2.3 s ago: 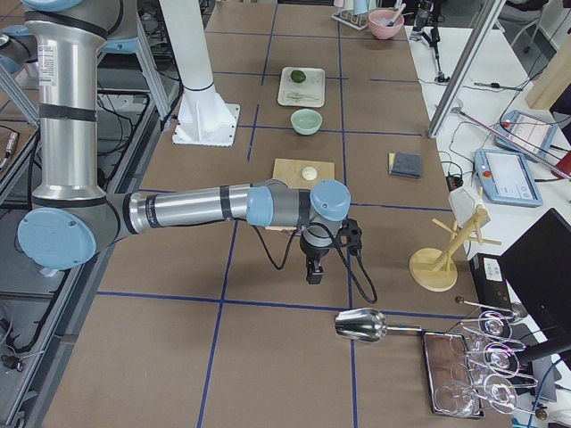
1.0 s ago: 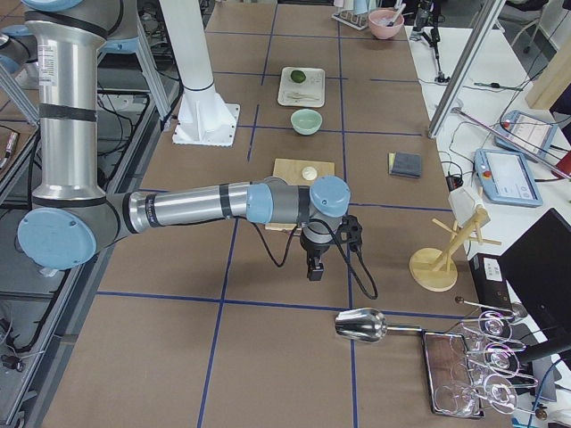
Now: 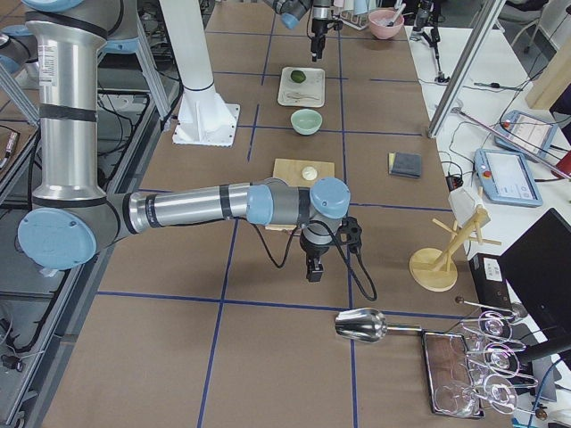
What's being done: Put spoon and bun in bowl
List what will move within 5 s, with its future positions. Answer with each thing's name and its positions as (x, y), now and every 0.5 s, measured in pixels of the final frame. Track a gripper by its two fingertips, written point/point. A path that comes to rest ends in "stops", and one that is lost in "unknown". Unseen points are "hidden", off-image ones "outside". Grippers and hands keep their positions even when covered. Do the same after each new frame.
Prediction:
white spoon: (301, 96) (301, 96) (301, 96) (301, 96) (302, 97) (304, 97) (307, 105) (311, 113) (313, 117) stops
robot's left gripper: (319, 60)/(314, 63) (318, 78)/(313, 85) (312, 89)/(307, 98) (310, 94)/(306, 101) (308, 98)/(307, 100) (309, 97)/(308, 98) (314, 109)/(314, 110) (317, 116)/(316, 118) (322, 110)/(320, 117) (325, 90)/(321, 98) (325, 82)/(320, 89)
robot's right gripper: (306, 247)/(310, 276) (306, 247)/(309, 276) (306, 246)/(309, 275) (306, 246)/(309, 276) (306, 246)/(309, 276) (306, 246)/(309, 275) (306, 240)/(311, 269) (306, 238)/(311, 267) (305, 227)/(309, 255) (313, 191)/(315, 215) (313, 161)/(312, 181)

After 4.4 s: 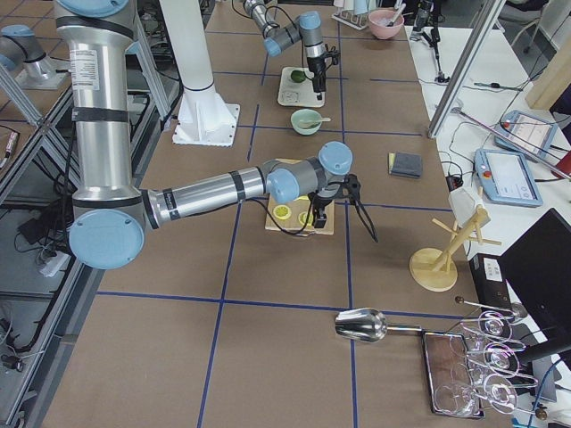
small white bun: hidden hidden (310, 173) (310, 173) (310, 172) (307, 150) (305, 128) (303, 119) (303, 122) hidden hidden
robot's left gripper: (324, 94)/(321, 102) (325, 82)/(320, 90) (324, 81)/(319, 89) (324, 81)/(320, 89) (324, 81)/(320, 89) (324, 81)/(319, 88) (324, 78)/(319, 85) (323, 76)/(318, 82) (322, 76)/(317, 83) (324, 74)/(318, 81) (336, 52)/(328, 60)
robot's right gripper: (311, 201)/(314, 226) (314, 163)/(313, 183) (309, 161)/(307, 180) (309, 165)/(307, 182) (310, 169)/(309, 176) (312, 159)/(312, 162) (314, 127)/(313, 131) (305, 111)/(303, 116) (306, 110)/(302, 119) (309, 104)/(301, 121) (315, 138)/(308, 157)

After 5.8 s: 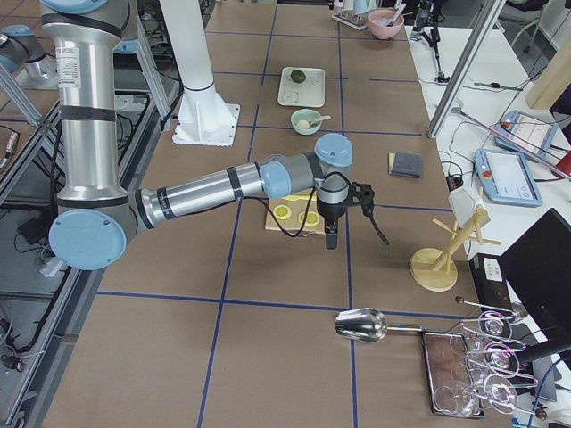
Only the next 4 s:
robot's left gripper: (340, 3)/(332, 10) (332, 1)/(325, 8) (328, 3)/(323, 10) (327, 1)/(323, 6) stops
robot's right gripper: (329, 224)/(330, 249) (324, 253)/(332, 281) (325, 249)/(333, 278) (322, 239)/(330, 267) (320, 239)/(326, 268) (314, 243)/(320, 272) (315, 240)/(321, 269) (316, 240)/(321, 269) (311, 243)/(316, 272)

